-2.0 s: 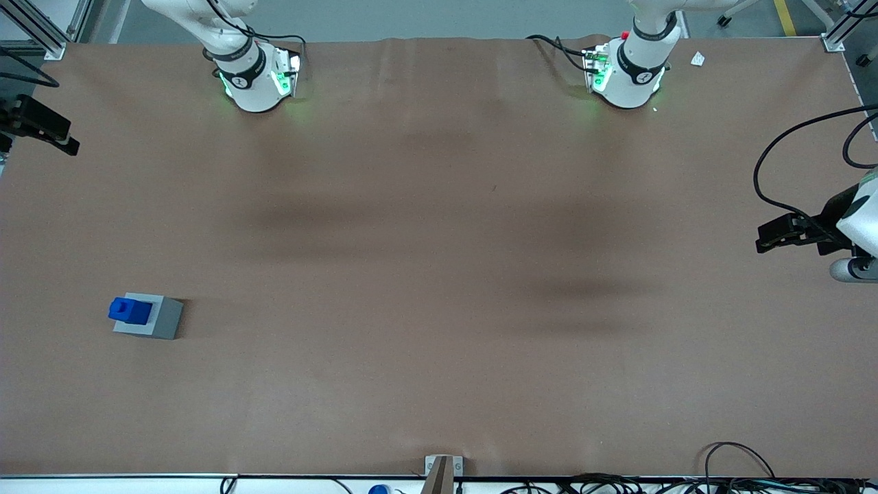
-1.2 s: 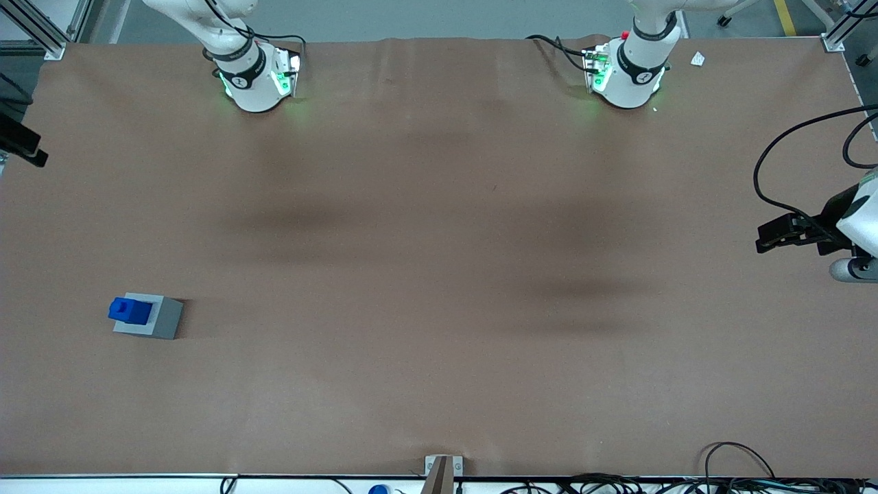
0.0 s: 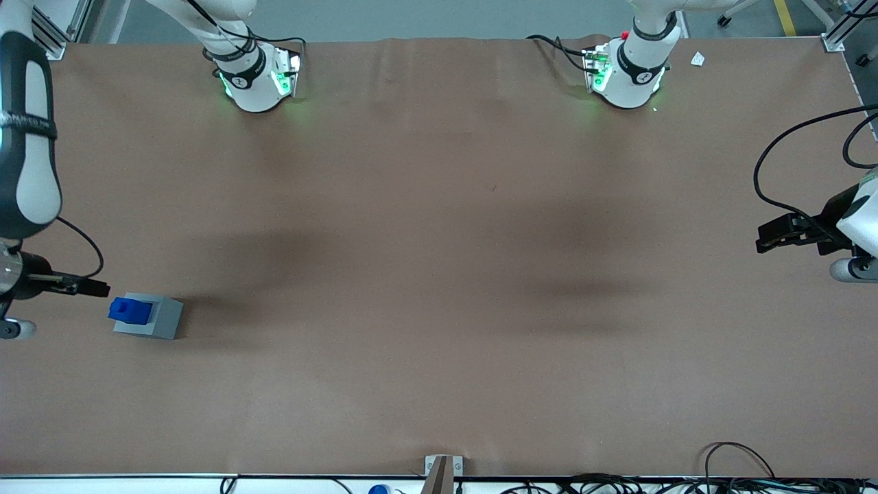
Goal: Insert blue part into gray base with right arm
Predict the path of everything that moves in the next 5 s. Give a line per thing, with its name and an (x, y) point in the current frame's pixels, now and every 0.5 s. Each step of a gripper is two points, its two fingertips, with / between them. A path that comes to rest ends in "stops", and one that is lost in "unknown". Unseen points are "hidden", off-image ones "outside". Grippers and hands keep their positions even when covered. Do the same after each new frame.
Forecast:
gripper: (60, 285)/(106, 292) (87, 296)/(129, 302) (108, 298)/(147, 304) (98, 298)/(137, 305) (96, 301)/(135, 308) (97, 304)/(136, 310) (92, 302)/(131, 308) (94, 303)/(133, 308) (95, 303)/(134, 309) (105, 306)/(139, 310) (113, 307)/(139, 311)

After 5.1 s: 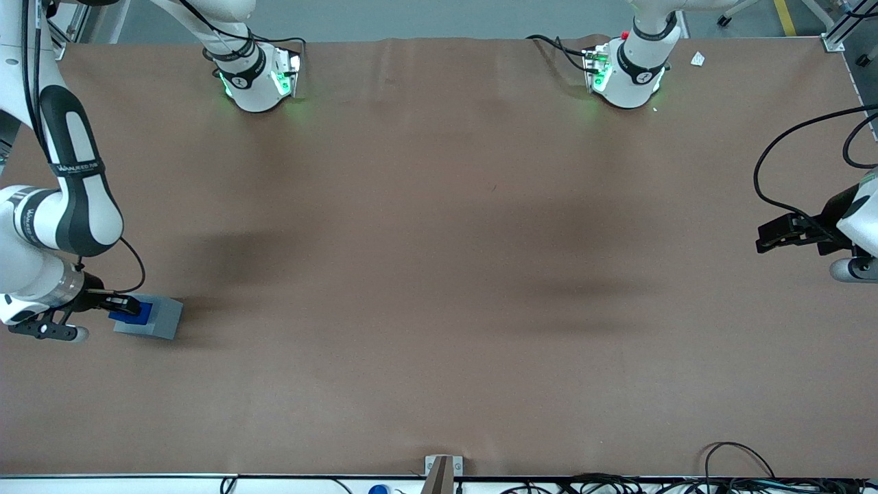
blue block part: (130, 310) (132, 310) (158, 309) (197, 310) (235, 312) (246, 312) stops
gripper: (115, 308)/(138, 311) (116, 308)/(137, 311) (113, 303)/(135, 306) (191, 311)/(213, 313) (226, 303)/(245, 306) (240, 305)/(259, 307) (232, 306)/(251, 309) (232, 306)/(250, 309) (213, 305)/(246, 310) (210, 306)/(244, 315) (138, 287)/(181, 298)

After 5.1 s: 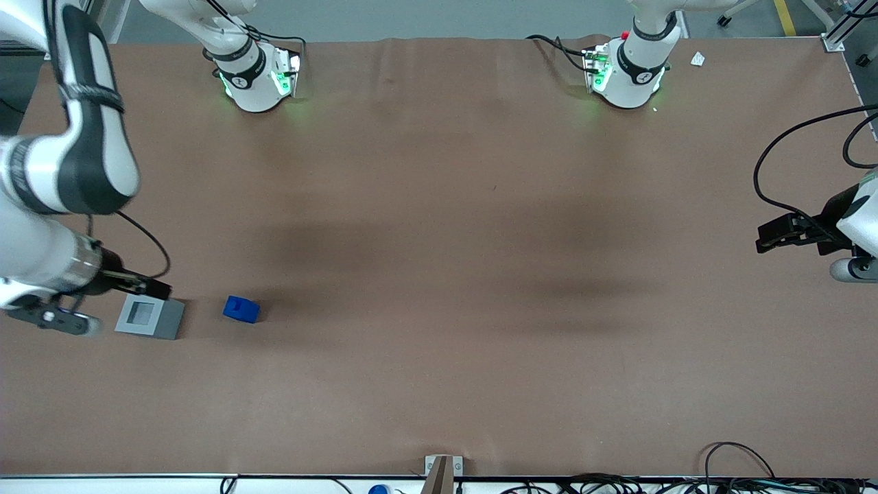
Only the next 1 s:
gripper: (125, 283)/(169, 294) (23, 224)/(78, 237) outside/(61, 181)

